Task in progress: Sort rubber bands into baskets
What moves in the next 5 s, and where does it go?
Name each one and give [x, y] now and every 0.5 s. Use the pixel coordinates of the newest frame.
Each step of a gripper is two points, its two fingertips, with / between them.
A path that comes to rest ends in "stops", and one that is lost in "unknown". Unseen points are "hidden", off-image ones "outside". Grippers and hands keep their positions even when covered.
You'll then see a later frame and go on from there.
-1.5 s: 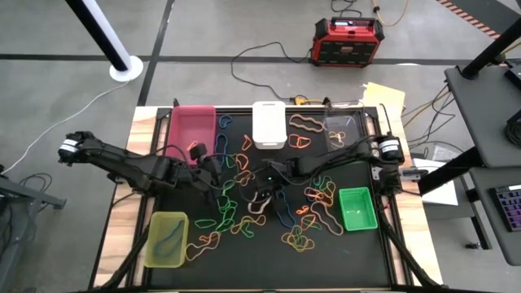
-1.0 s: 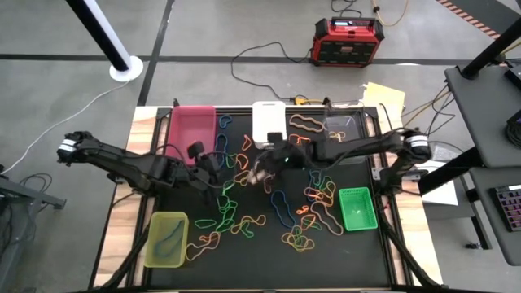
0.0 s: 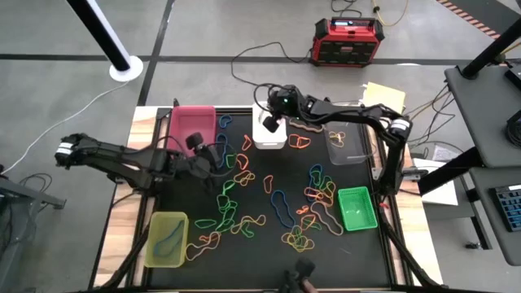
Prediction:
orange rubber band: [242, 161] [242, 161] [242, 161] [242, 161] hidden hidden hidden hidden hidden hidden [197, 136]
left gripper: [223, 167]/[217, 177] [230, 165]/[223, 176] [237, 163]/[230, 175] [244, 162]/[235, 173] [248, 160]/[237, 167] [247, 160]/[238, 163] [244, 160]/[239, 162] [236, 156]/[234, 158] [225, 150]/[223, 152] [210, 140]/[208, 141] [200, 131]/[195, 132]
right gripper: [265, 116]/[272, 120] [274, 118]/[279, 126] [283, 120]/[286, 131] [287, 123]/[290, 136] [288, 125]/[291, 138] [288, 125]/[291, 138] [288, 125]/[291, 138] [288, 125]/[292, 138] [289, 125]/[292, 138] [291, 125]/[295, 137] [293, 125]/[297, 137]

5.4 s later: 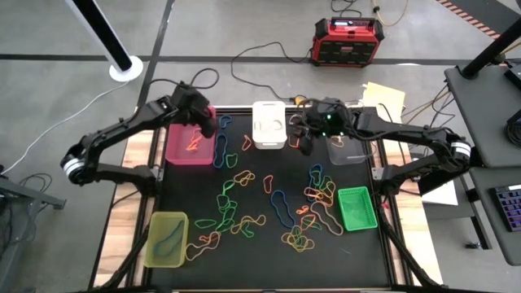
blue rubber band: [314, 182] [314, 182] [314, 182] [314, 182] [310, 181] [294, 175] [278, 169] [266, 166] [256, 164] [250, 164] [231, 174]
green rubber band: [317, 177] hidden hidden hidden hidden hidden [302, 166] stops
left gripper: [203, 129]/[192, 133] [215, 140]/[207, 149] [224, 151]/[218, 163] [219, 163]/[217, 171] [220, 162]/[218, 171] [228, 158]/[224, 169] [235, 154]/[231, 167] [241, 155]/[237, 169] [247, 158]/[244, 171] [249, 163]/[247, 170] [232, 172]/[230, 176]
right gripper: [290, 125]/[293, 138] [299, 145]/[306, 154] [307, 163]/[317, 168] [309, 169]/[318, 171] [309, 169]/[312, 170] [293, 162]/[295, 163] [277, 154]/[278, 156] [264, 151]/[265, 153] [253, 150]/[254, 152] [249, 147]/[252, 155] [253, 145]/[257, 158]

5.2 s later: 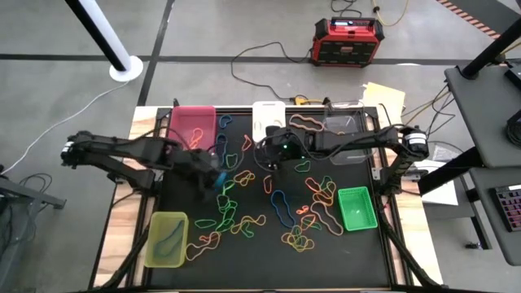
blue rubber band: [220, 180] [187, 208] [165, 233] [163, 238] [168, 234] stops
left gripper: [221, 177]/[219, 180] [190, 205]/[187, 208] [171, 230]/[168, 231] [172, 231]/[162, 237] [193, 209]/[182, 219] [216, 184]/[209, 195] [221, 163]/[217, 175] [224, 150]/[221, 162] stops
right gripper: [256, 145]/[260, 159] [257, 145]/[261, 159] [257, 145]/[261, 159] [259, 145]/[263, 159] [271, 151]/[278, 162] [289, 159]/[299, 165] [295, 163]/[305, 167] [297, 164]/[306, 167] [301, 166]/[304, 167] [301, 163]/[304, 165] [318, 175]/[321, 176]

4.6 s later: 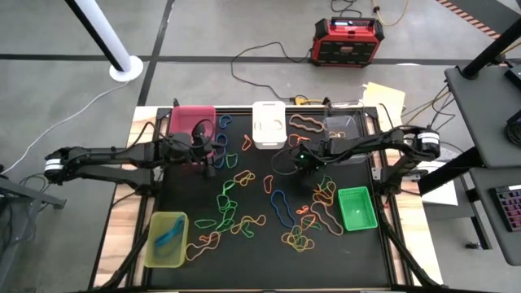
yellow rubber band: [243, 177] [243, 177] [243, 177] [243, 177] [243, 177] [243, 177] [244, 178] [244, 178] [247, 177] [253, 171] [246, 176]
left gripper: [225, 146]/[223, 159] [225, 146]/[223, 159] [225, 146]/[223, 159] [225, 146]/[223, 159] [231, 154]/[227, 164] [238, 162]/[232, 171] [244, 170]/[236, 177] [242, 173]/[238, 177] [242, 173]/[240, 175] [247, 166]/[245, 168] [249, 160]/[248, 162]
right gripper: [301, 163]/[304, 164] [323, 178]/[325, 179] [344, 193]/[347, 195] [342, 191]/[351, 196] [327, 181]/[335, 188] [310, 169]/[315, 179] [296, 160]/[299, 171] [296, 160]/[298, 171] [292, 160]/[295, 171] [275, 160]/[278, 173] [256, 157]/[259, 170]

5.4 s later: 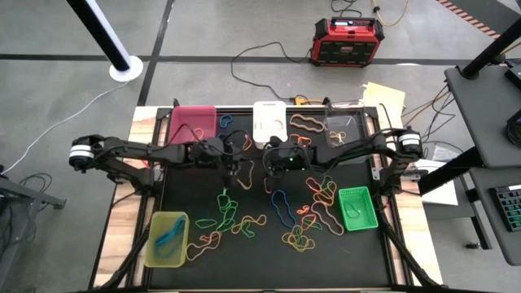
yellow rubber band: [245, 175] [248, 172] [251, 169] [280, 145] [317, 127] hidden hidden hidden hidden [331, 127] [331, 127]
right gripper: [252, 157]/[255, 169] [255, 159]/[257, 167] [258, 162]/[259, 165] [280, 139]/[282, 141] [315, 122]/[317, 124] [323, 123]/[327, 125] [311, 130]/[318, 133] [299, 136]/[309, 142] [294, 140]/[305, 145] stops

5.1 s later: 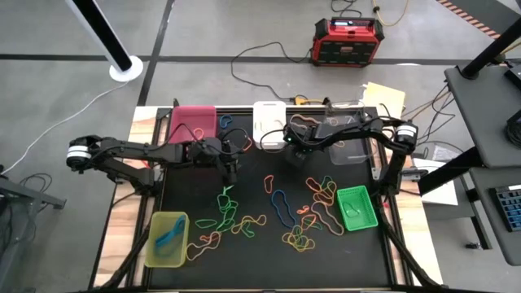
orange rubber band: hidden hidden hidden [288, 157] [273, 166] [268, 169] [268, 168] [266, 171] [261, 177] stops
left gripper: [245, 152]/[243, 165] [245, 152]/[243, 165] [245, 152]/[243, 166] [249, 155]/[246, 169] [260, 161]/[255, 175] [266, 164]/[260, 177] [266, 164]/[260, 176] [263, 168]/[262, 171] [258, 170]/[257, 173] stops
right gripper: [297, 142]/[300, 143] [297, 141]/[300, 143] [295, 144]/[298, 146] [286, 153]/[289, 155] [272, 161]/[274, 163] [269, 164]/[270, 165] [269, 164]/[270, 165] [269, 164]/[270, 166] [268, 159]/[274, 168] [265, 157]/[270, 168] [262, 155]/[267, 167]

